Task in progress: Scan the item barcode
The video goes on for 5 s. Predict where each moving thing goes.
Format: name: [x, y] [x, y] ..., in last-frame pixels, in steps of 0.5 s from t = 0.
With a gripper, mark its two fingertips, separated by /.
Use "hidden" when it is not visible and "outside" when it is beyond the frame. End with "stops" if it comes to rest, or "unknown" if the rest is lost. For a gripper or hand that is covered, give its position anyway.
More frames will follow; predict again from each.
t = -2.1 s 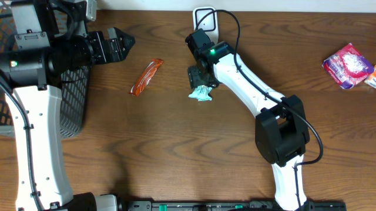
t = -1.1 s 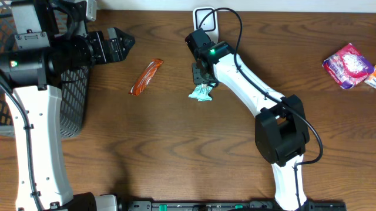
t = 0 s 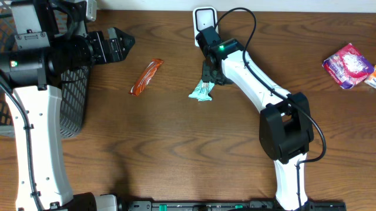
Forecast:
mint green packet: [206, 84] [206, 84] [206, 84] [206, 84] [206, 84] [206, 84] [205, 84] [205, 83] [202, 79] [200, 75] hidden
robot's right gripper: [210, 77]/[224, 79] [209, 80]/[222, 81] [210, 82]/[223, 83] [204, 75]/[221, 76] [195, 79]/[209, 80] [197, 85]/[210, 86] [200, 90]/[209, 90] [204, 89]/[205, 89] [202, 86]/[204, 85] [196, 60]/[197, 60] [187, 30]/[189, 30]

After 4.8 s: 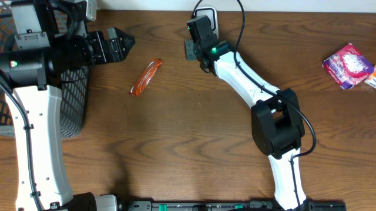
mint green packet: hidden [203, 14] [203, 16] [219, 19] [288, 28] [353, 67] [354, 79] [355, 91] [356, 96] stops
robot's right gripper: [193, 42]/[194, 42] [202, 6]/[203, 6] [201, 19]/[202, 19] [210, 23]/[211, 23] [298, 33]/[300, 34] [364, 69]/[366, 70] [368, 82]/[370, 83] [353, 79]/[363, 86] [348, 72]/[357, 80] [309, 37]/[321, 47] [215, 40]/[234, 44]

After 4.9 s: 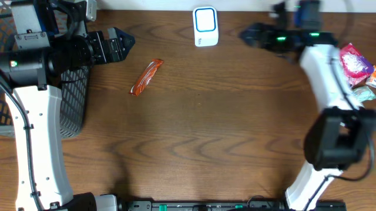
robot's left gripper: [106, 44]/[133, 39] [106, 44]/[133, 39] [106, 44]/[133, 39] [106, 44]/[133, 39] [106, 44]/[133, 39] [106, 44]/[133, 39] [106, 42]/[133, 39] [103, 55]/[130, 49] [111, 62]/[140, 61] [126, 72]/[150, 73] [131, 77]/[151, 77]
robot's right gripper: [234, 35]/[253, 40] [178, 57]/[198, 58] [218, 59]/[240, 68] [268, 62]/[288, 78] stops

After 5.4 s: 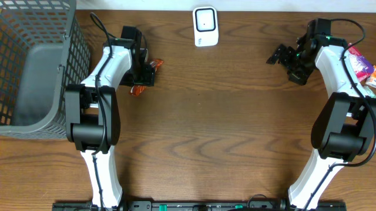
red-orange snack bar: [146, 77] [164, 80] [182, 83] [197, 86] [205, 85] [210, 85] [211, 85] [213, 86] [215, 87] [218, 87] [221, 86]
robot's left gripper: [132, 84]/[151, 84] [142, 83]/[152, 83] [165, 86]/[166, 86] [202, 89]/[203, 89] [208, 86]/[216, 85] [182, 62]/[193, 62] [176, 74]/[177, 74] [194, 87]/[195, 87] [197, 93]/[198, 93] [217, 93]/[218, 93] [201, 84]/[202, 84]

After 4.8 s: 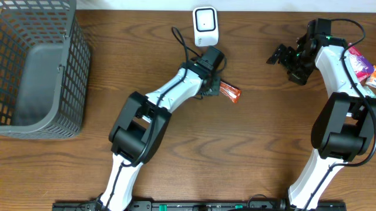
red-orange snack bar: [221, 86] [221, 86] [223, 86] [224, 86] [226, 86] [228, 87] [231, 88] stops
robot's left gripper: [208, 88]/[209, 88] [204, 83]/[205, 83] [211, 82]/[212, 82] [219, 84]/[220, 84] [211, 90]/[212, 90] [222, 94]/[223, 94] [216, 89]/[217, 89] [167, 65]/[185, 65] [108, 69]/[136, 63] [98, 71]/[126, 62] [98, 71]/[126, 63]
robot's right gripper: [269, 61]/[288, 77] [269, 61]/[288, 77] [269, 61]/[288, 77] [269, 61]/[288, 77] [269, 61]/[288, 77] [269, 61]/[288, 77] [269, 61]/[288, 77] [269, 61]/[288, 77] [269, 61]/[288, 77] [269, 59]/[288, 74] [257, 56]/[275, 72]

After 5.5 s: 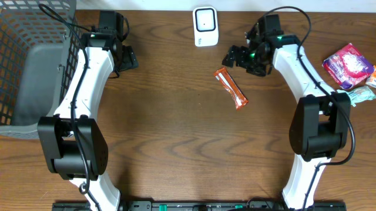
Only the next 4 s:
red-orange snack bar: [231, 88] [231, 88] [231, 88] [231, 88] [231, 88] [231, 88] [232, 89] [236, 90] [241, 89]
robot's right gripper: [224, 62]/[246, 69] [205, 63]/[228, 65] [204, 65]/[229, 66] [213, 73]/[236, 70] [221, 75]/[239, 73] [228, 81]/[236, 80] [231, 83]/[231, 83] [235, 84]/[235, 84] [240, 81]/[240, 81]

